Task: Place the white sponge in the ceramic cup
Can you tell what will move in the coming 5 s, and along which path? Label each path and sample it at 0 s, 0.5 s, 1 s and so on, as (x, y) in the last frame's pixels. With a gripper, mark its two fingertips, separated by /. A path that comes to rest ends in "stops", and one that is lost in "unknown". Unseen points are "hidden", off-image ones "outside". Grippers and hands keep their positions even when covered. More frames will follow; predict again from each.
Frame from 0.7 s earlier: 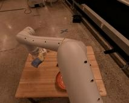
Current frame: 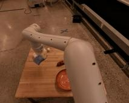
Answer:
blue and white sponge: (39, 60) (43, 59) (46, 57) (50, 56) (53, 55) (57, 54) (61, 53) (64, 52) (68, 51) (70, 50) (70, 50)
robot's right gripper: (41, 57)/(40, 57) (52, 53)/(52, 53) (60, 49)/(60, 49) (64, 49)/(64, 48) (67, 49)/(66, 49) (70, 51)/(66, 47) (70, 51)/(66, 47) (72, 50)/(69, 47) (71, 50)/(67, 47) (73, 51)/(69, 47) (72, 51)/(69, 47)

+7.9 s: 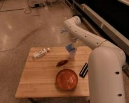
robot's right gripper: (73, 47)/(70, 45) (74, 49)/(71, 46) (73, 49)/(70, 46) (73, 45)/(72, 45) (75, 40)/(74, 39) (75, 43)/(72, 40) (74, 43)/(71, 40) (75, 45)/(72, 41) (76, 46)/(72, 42) (75, 47)/(72, 44) (75, 47)/(73, 45)

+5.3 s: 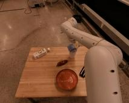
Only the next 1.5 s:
robot's right gripper: (75, 47)/(72, 44) (74, 48)/(71, 45) (75, 48)/(72, 45) (77, 50)/(70, 42)

